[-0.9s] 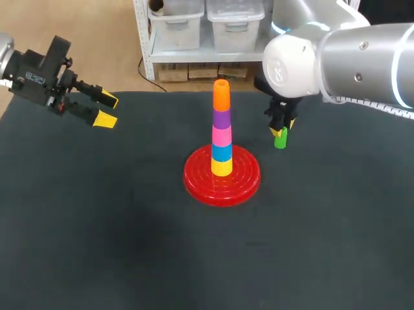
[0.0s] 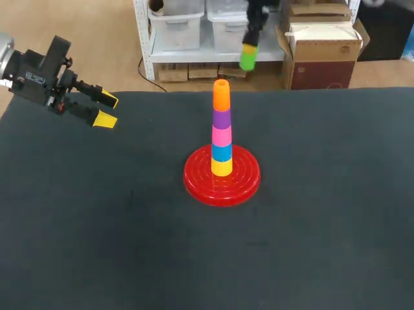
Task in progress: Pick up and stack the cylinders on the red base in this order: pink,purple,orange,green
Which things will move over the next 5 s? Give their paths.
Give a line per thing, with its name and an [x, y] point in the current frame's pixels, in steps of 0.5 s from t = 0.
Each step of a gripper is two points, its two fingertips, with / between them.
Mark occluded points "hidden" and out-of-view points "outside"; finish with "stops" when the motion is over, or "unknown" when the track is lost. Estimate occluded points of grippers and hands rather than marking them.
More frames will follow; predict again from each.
green cylinder: [248, 58] [239, 58] [230, 57] [224, 63] [224, 67] [225, 69] [225, 71] [223, 72] stops
robot's right gripper: [248, 51]/[251, 43] [234, 37]/[231, 27] [230, 51]/[226, 42] [223, 57]/[219, 49] [223, 61]/[220, 53] [224, 63]/[221, 56] [223, 66]/[220, 59] [223, 68]/[219, 61] stops

